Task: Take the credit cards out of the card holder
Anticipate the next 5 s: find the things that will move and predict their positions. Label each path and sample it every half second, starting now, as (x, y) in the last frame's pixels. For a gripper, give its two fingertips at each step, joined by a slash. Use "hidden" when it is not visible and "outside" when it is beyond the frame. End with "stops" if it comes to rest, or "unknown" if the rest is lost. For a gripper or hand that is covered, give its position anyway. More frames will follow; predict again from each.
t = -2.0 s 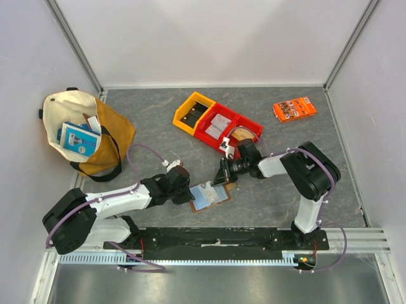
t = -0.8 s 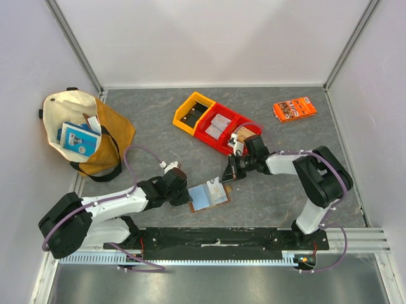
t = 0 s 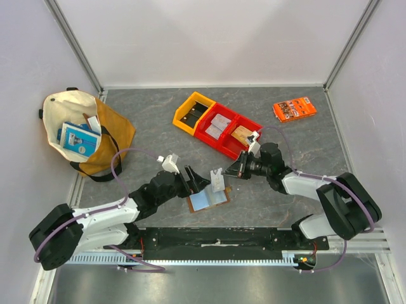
white credit card: (218, 180) (216, 174) (215, 168) (217, 167) (211, 181) (211, 182) (213, 159) (217, 136) (221, 116) (220, 121) (220, 122)
robot's left gripper: (196, 185)/(209, 181) (209, 179)/(216, 176) (214, 175)/(214, 175) (212, 173)/(212, 173) (202, 185)/(202, 185) (201, 184)/(201, 185) (155, 144)/(176, 152) (140, 142)/(162, 144) (138, 141)/(160, 143) (140, 141)/(162, 144) (158, 146)/(178, 151)
robot's right gripper: (222, 173)/(222, 173) (222, 164)/(222, 164) (223, 163)/(224, 164) (225, 158)/(231, 148) (221, 178)/(222, 166) (215, 179)/(215, 179) (227, 141)/(227, 141) (226, 118)/(226, 118) (222, 115)/(222, 115) (227, 111)/(235, 115) (225, 131)/(240, 131)

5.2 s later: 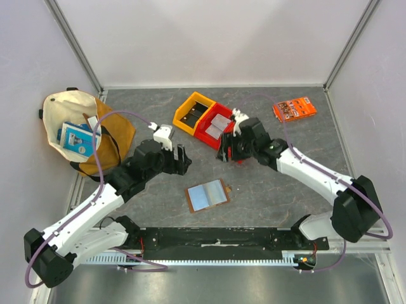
robot's left gripper: (174, 157)/(191, 161) (196, 188)/(202, 190) (192, 201)/(193, 201) (193, 201)/(193, 201) (193, 201)/(193, 201) (193, 201)/(193, 201) (193, 201)/(193, 201) (189, 202)/(189, 202) (191, 196)/(191, 196) stops
robot's right gripper: (217, 156)/(230, 153) (216, 176)/(223, 174) (215, 184)/(220, 182) (217, 185)/(222, 183) (218, 187)/(220, 186) (215, 187)/(216, 187) (200, 192)/(203, 191) (200, 194)/(204, 192) (199, 187)/(203, 186) (202, 189)/(205, 189) (203, 190)/(204, 190)

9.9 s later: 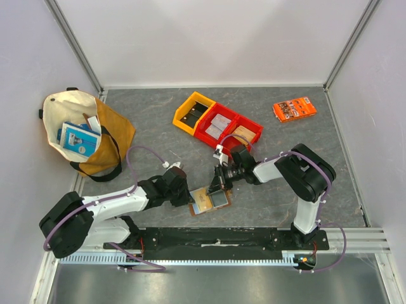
gold credit card: (203, 199) (208, 198) (208, 198) (208, 198) (211, 197) (213, 197) (214, 196) (212, 197) (209, 197) (208, 198) (211, 192)
robot's left gripper: (193, 201)/(193, 201) (193, 201)/(193, 201) (203, 191)/(203, 191) (202, 196)/(202, 196) (201, 197)/(201, 197) (200, 198)/(200, 198) (200, 198)/(200, 198) (200, 198)/(200, 198) (196, 193)/(199, 193) (197, 198)/(197, 198) (199, 200)/(199, 200)
robot's right gripper: (207, 194)/(207, 194) (213, 192)/(213, 192) (213, 192)/(213, 192) (213, 193)/(213, 193) (213, 193)/(213, 193) (217, 192)/(217, 192) (217, 190)/(219, 190) (215, 190)/(216, 190) (214, 191)/(215, 191) (211, 193)/(211, 193) (214, 191)/(214, 191)

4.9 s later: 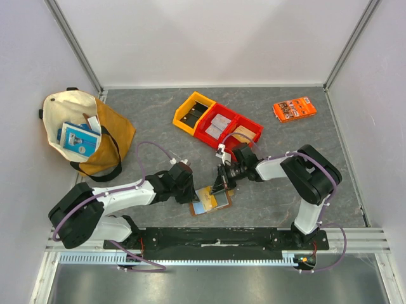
gold credit card: (208, 198) (217, 179) (225, 162) (230, 153) (231, 150) (223, 152) (215, 165) (219, 166) (239, 141) (242, 136) (243, 134)
robot's left gripper: (198, 200)/(198, 200) (197, 200)/(197, 200) (200, 172)/(212, 170) (216, 160)/(223, 162) (227, 157)/(227, 157) (213, 152)/(213, 152) (206, 170)/(206, 170) (203, 174)/(203, 174) (167, 150)/(183, 161) (147, 145)/(167, 150) (147, 145)/(166, 149)
robot's right gripper: (211, 193)/(211, 193) (223, 178)/(223, 178) (230, 159)/(230, 159) (237, 148)/(237, 148) (237, 149)/(237, 149) (232, 147)/(240, 141) (227, 166)/(229, 153) (215, 171)/(215, 171) (239, 142)/(239, 142) (250, 133)/(250, 133) (246, 129)/(246, 129)

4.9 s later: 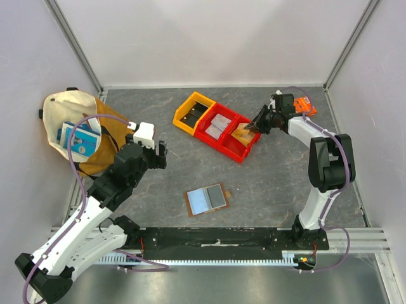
robot's left gripper: (146, 145)/(166, 149) (147, 145)/(166, 149) (148, 145)/(167, 150) (162, 153)/(179, 156) (185, 183)/(199, 185) (193, 191)/(199, 191) (190, 202)/(193, 202) (188, 205)/(190, 205) (188, 205)/(190, 205) (189, 205)/(190, 205) (183, 202)/(186, 201)
robot's right gripper: (246, 128)/(246, 128) (248, 127)/(251, 129) (254, 118)/(266, 125) (252, 131)/(266, 134) (231, 167)/(244, 165) (214, 185)/(224, 183) (214, 191)/(222, 189) (214, 193)/(222, 191) (214, 194)/(219, 193) (203, 197)/(207, 195) (197, 203)/(201, 201)

